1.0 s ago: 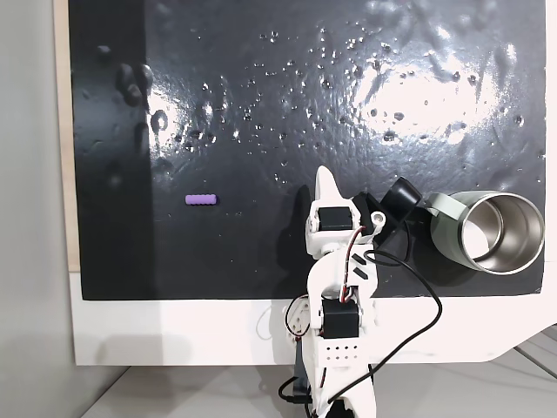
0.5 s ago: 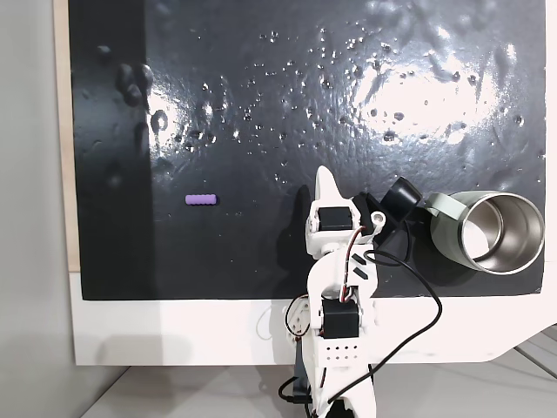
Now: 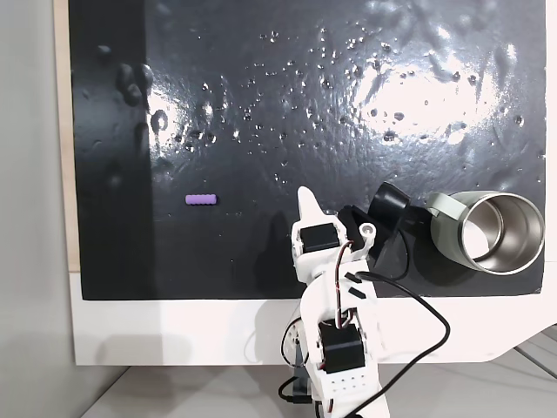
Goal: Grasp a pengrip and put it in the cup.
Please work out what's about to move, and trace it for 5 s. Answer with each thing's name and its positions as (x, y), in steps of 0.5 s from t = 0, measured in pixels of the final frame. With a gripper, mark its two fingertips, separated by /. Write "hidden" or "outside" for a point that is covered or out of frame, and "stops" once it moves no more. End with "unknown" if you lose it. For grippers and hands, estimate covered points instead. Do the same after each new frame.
purple pen grip: (201, 199) (201, 199) hidden hidden hidden hidden hidden hidden hidden (313, 128) (374, 166)
gripper: (308, 190)/(308, 190) (257, 188)/(257, 188) (200, 184)/(197, 150) (190, 207)/(187, 159) (197, 206)/(197, 164) (210, 217)/(210, 183) (209, 216)/(209, 210) (193, 202)/(193, 200) (199, 161)/(199, 159) (345, 135)/(346, 133) (476, 190)/(478, 189)

